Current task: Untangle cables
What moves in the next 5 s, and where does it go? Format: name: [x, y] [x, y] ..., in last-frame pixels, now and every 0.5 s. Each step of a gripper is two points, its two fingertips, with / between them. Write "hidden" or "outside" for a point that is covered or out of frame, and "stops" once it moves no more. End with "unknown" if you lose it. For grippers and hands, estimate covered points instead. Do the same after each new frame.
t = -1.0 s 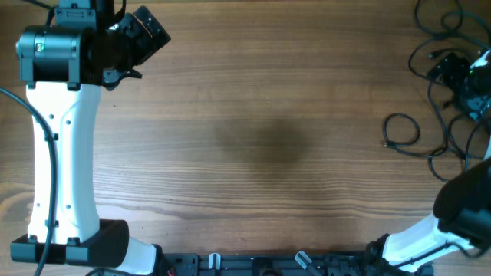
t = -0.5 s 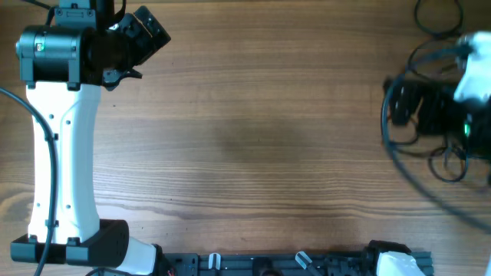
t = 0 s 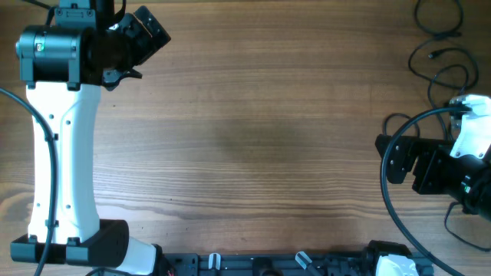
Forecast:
robot's left gripper: [123, 66]/[160, 36] [123, 66]/[160, 36] [123, 66]/[160, 36] [123, 66]/[160, 36] [123, 66]/[160, 36] [117, 65]/[155, 35] [142, 43]/[184, 30] [145, 110]/[187, 114] [135, 136]/[176, 138] [134, 147]/[174, 147] [134, 147]/[174, 147]
robot's right gripper: [377, 139]/[424, 141] [359, 129]/[404, 122] [348, 137]/[391, 127] [341, 145]/[380, 139] stops

